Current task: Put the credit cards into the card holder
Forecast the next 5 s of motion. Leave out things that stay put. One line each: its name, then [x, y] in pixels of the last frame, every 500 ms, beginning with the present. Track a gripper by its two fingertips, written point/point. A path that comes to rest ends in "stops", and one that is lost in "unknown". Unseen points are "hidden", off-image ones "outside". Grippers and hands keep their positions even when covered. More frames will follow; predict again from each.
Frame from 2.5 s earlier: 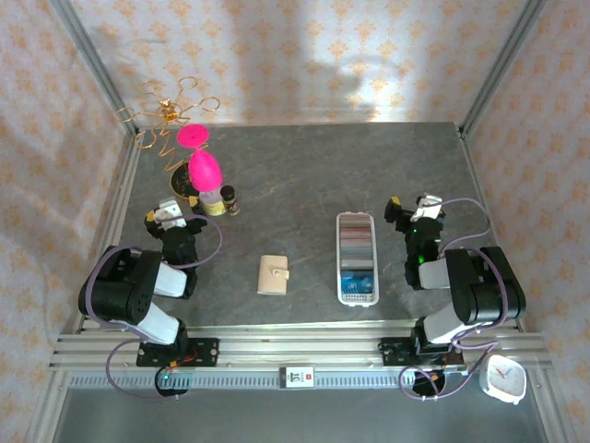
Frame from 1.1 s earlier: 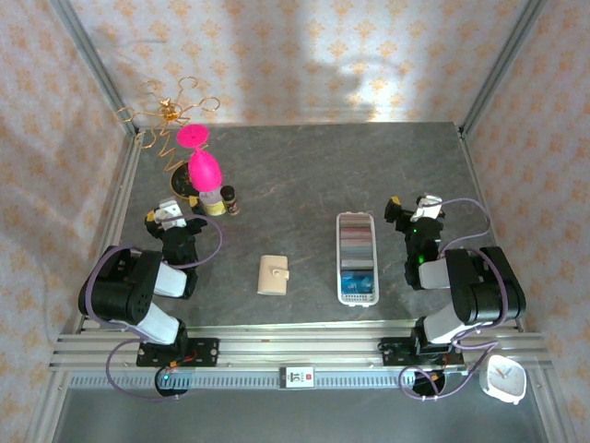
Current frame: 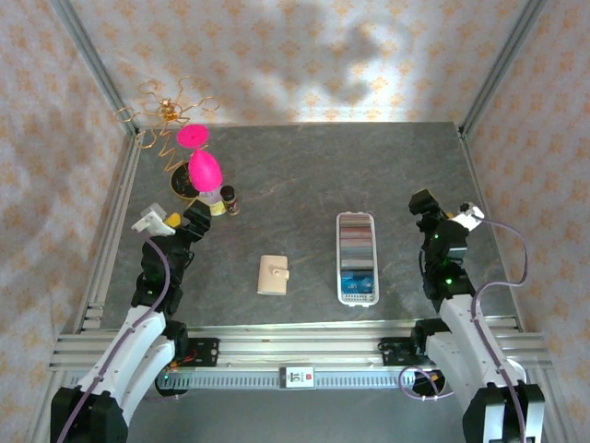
beige card holder: [273, 275] [273, 275] [273, 275] [273, 275] [273, 275] [275, 274] [277, 274] [285, 253] [273, 229] [270, 221] [270, 227]
robot's left gripper: [177, 213]/[198, 199] [220, 234]/[242, 222] [233, 256]/[255, 248] [238, 268]/[258, 262] [246, 274]/[263, 269] [258, 277]/[268, 274] [263, 280]/[269, 278] [277, 256]/[277, 256] [262, 236]/[262, 236] [263, 227]/[263, 227] [264, 233]/[264, 233]
robot's right gripper: [426, 192]/[447, 214] [374, 189]/[391, 198] [298, 247]/[300, 247] [279, 257]/[280, 257] [283, 262]/[283, 262] [284, 262]/[285, 262] [287, 263]/[287, 263] [291, 249]/[291, 249] [283, 224]/[295, 224] [273, 227]/[294, 228] [274, 225]/[297, 226]

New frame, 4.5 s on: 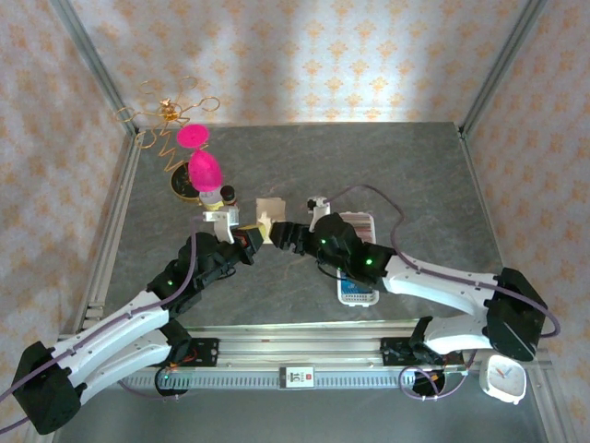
beige card holder: [270, 221] [270, 227] [269, 225] [269, 230] [269, 230] [271, 234] [281, 259] [278, 264] stops
robot's left gripper: [263, 227]/[263, 227] [264, 233]/[264, 233] [261, 231]/[261, 231] [260, 236]/[260, 236] [262, 237]/[262, 237] [263, 240]/[263, 240] [261, 261]/[267, 258] [246, 261]/[262, 255] [242, 254]/[261, 249] [251, 260]/[259, 259] [245, 255]/[255, 252]
robot's right gripper: [273, 227]/[294, 228] [274, 225]/[297, 226] [308, 229]/[330, 232] [297, 227]/[310, 227] [293, 232]/[304, 233] [293, 231]/[298, 231] [299, 248]/[299, 248] [296, 261]/[296, 261] [294, 258]/[294, 258] [298, 257]/[298, 257] [302, 256]/[303, 256]

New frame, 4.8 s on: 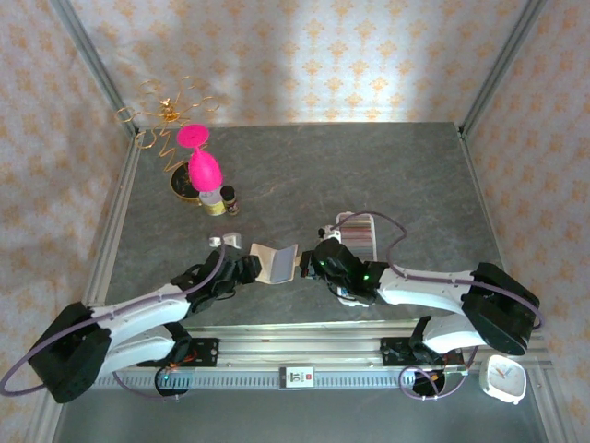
robot's left gripper: [249, 263]/[258, 261] [258, 250]/[269, 247] [273, 259]/[286, 257] [275, 261]/[288, 258] [275, 263]/[283, 261] [274, 265]/[276, 264] stops
robot's right gripper: [303, 257]/[303, 257] [302, 256]/[302, 256] [302, 256]/[302, 256] [300, 254]/[300, 254] [302, 253]/[302, 253] [312, 256]/[312, 256] [310, 247]/[320, 250] [288, 262]/[298, 264] [285, 267]/[292, 269] stops

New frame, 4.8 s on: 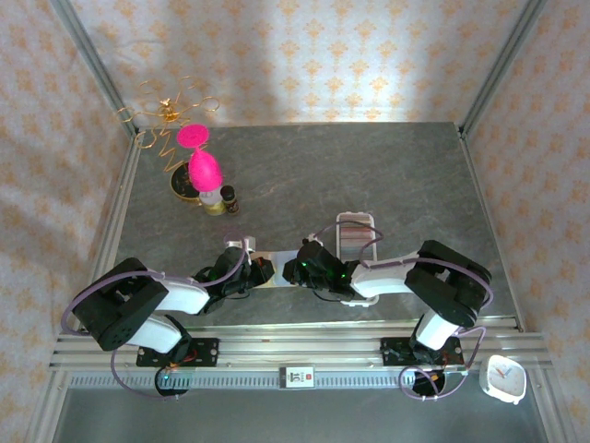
robot's left gripper: [274, 266]/[274, 266] [274, 267]/[274, 267] [274, 268]/[274, 268] [273, 267]/[277, 266] [261, 263]/[266, 261] [250, 270]/[254, 268] [258, 277]/[260, 276] [249, 275]/[253, 274] [253, 263]/[257, 262] [259, 260]/[263, 259] [261, 262]/[265, 260]
robot's right gripper: [286, 271]/[291, 272] [286, 271]/[289, 272] [283, 270]/[286, 271] [288, 271]/[288, 271] [293, 271]/[293, 271] [276, 265]/[278, 266] [265, 265]/[274, 267] [265, 252]/[276, 251] [300, 262]/[312, 236] [355, 291]/[355, 256] [358, 288]/[354, 254]

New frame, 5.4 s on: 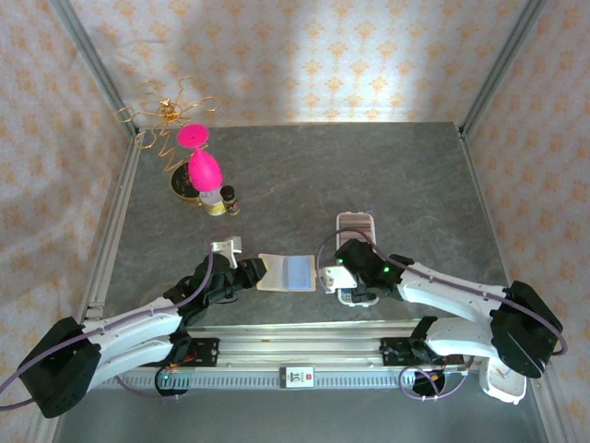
blue credit card: [357, 281] hidden hidden hidden hidden hidden hidden hidden hidden [321, 250] [310, 255]
robot's left gripper: [262, 263]/[266, 262] [261, 266]/[265, 265] [261, 267]/[265, 265] [261, 267]/[265, 266] [261, 268]/[265, 266] [261, 268]/[265, 266] [261, 267]/[265, 266] [260, 264]/[265, 263] [258, 257]/[265, 256] [255, 254]/[261, 252] [259, 259]/[261, 258]
robot's right gripper: [357, 286]/[352, 253] [356, 278]/[353, 251] [356, 273]/[354, 254] [357, 272]/[355, 258] [357, 271]/[356, 262] [358, 269]/[357, 264] [358, 267]/[358, 264] [360, 271]/[360, 271] [349, 270]/[349, 270] [325, 243]/[325, 243] [316, 252]/[316, 252]

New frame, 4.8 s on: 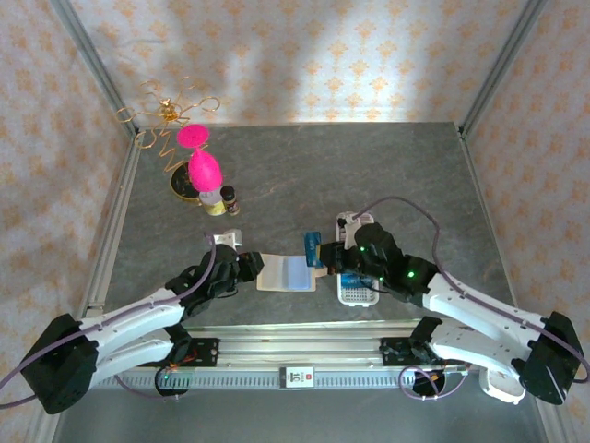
blue credit card: [313, 250] [304, 261] [295, 264] [292, 266] [289, 266] [287, 267] [286, 270] [285, 274] stops
robot's left gripper: [257, 258]/[261, 256] [264, 259]/[264, 259] [266, 264]/[266, 264] [263, 272]/[263, 272] stops
robot's right gripper: [319, 248]/[319, 248] [307, 261]/[307, 261] [298, 265]/[298, 265] [296, 265]/[296, 265] [294, 265]/[294, 265] [291, 264]/[291, 264] [291, 270]/[291, 270] stops

